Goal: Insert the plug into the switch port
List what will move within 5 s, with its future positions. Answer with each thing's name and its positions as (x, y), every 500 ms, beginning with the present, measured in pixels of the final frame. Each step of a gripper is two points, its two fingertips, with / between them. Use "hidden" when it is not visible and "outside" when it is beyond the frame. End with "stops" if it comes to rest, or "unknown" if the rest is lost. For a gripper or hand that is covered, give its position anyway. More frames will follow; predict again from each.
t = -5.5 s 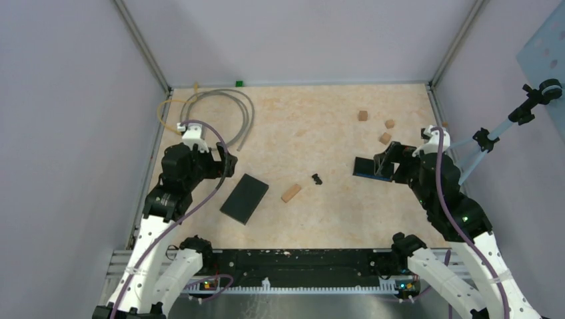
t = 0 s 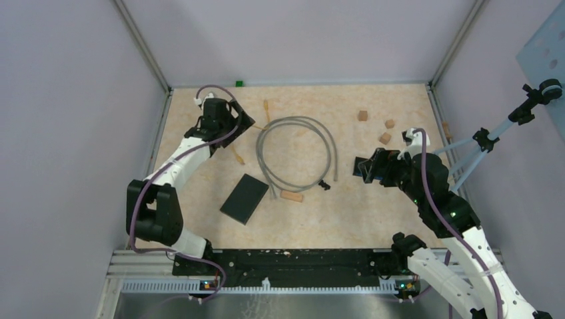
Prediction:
thin yellow cable: (247, 129) (247, 128) (246, 127) (239, 120) (237, 120) (233, 128) (227, 139) (222, 150) (216, 160) (214, 165) (214, 165)
robot's left gripper: (234, 136)/(252, 121) (239, 141)/(249, 123) (241, 123)/(245, 116) (242, 119)/(242, 119) (232, 95)/(232, 95) (212, 138)/(213, 138) (194, 151)/(211, 144) (201, 160)/(220, 155) (195, 162)/(215, 158) stops
robot's right gripper: (359, 163)/(387, 163) (360, 163)/(387, 163) (359, 163)/(386, 163) (359, 163)/(386, 163) (359, 163)/(386, 163) (359, 163)/(386, 163) (359, 164)/(386, 163) (342, 153)/(366, 152) (327, 152)/(350, 152) (324, 153)/(345, 153) (333, 153)/(335, 153)

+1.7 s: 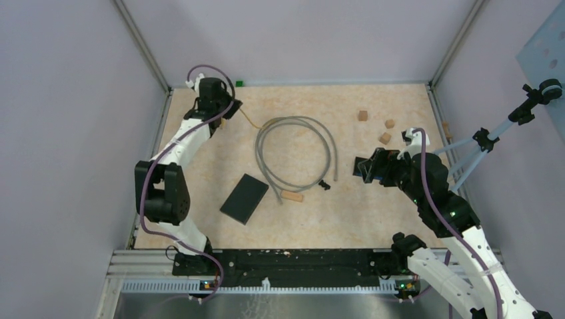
coiled grey cable: (297, 154) (297, 154) (297, 154) (297, 154) (297, 154) (297, 154) (299, 154) (302, 154) (305, 154) (308, 154) (310, 154)
thin yellow cable: (237, 117) (236, 122) (231, 133) (225, 144) (219, 154) (214, 165) stops
robot's left gripper: (239, 103)/(239, 103) (230, 110)/(230, 110) (194, 148)/(205, 143) (198, 150)/(216, 143) (198, 160)/(218, 156) stops
robot's right gripper: (359, 163)/(386, 163) (359, 163)/(386, 163) (359, 163)/(386, 163) (356, 161)/(382, 159) (336, 163)/(360, 162) (324, 153)/(347, 153) (325, 153)/(341, 153) (333, 153)/(334, 153) (346, 155)/(347, 156) (333, 165)/(348, 176) (307, 168)/(319, 158)

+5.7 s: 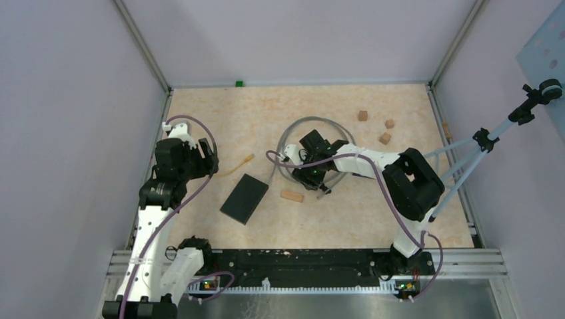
coiled grey cable: (314, 154) (314, 155) (314, 157) (314, 158) (314, 159) (314, 160) (314, 162) (314, 163) stops
robot's right gripper: (307, 189)/(312, 177) (303, 185)/(304, 184) (291, 163)/(292, 162) (293, 164)/(295, 164) (305, 173)/(308, 167) (311, 187)/(315, 177) (314, 187)/(314, 185) (306, 178)/(307, 177) (293, 180)/(294, 179) (289, 190)/(290, 189) (283, 189)/(284, 189)

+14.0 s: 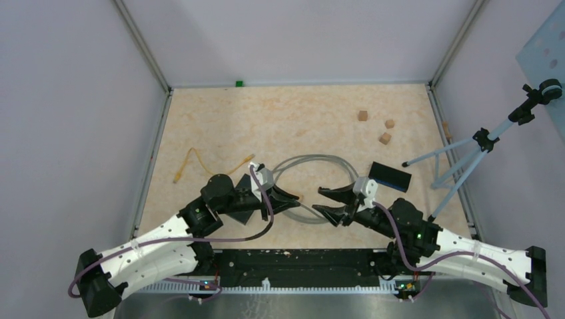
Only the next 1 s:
robot's right gripper: (312, 203)/(318, 191) (320, 190)/(328, 181) (325, 186)/(334, 177)

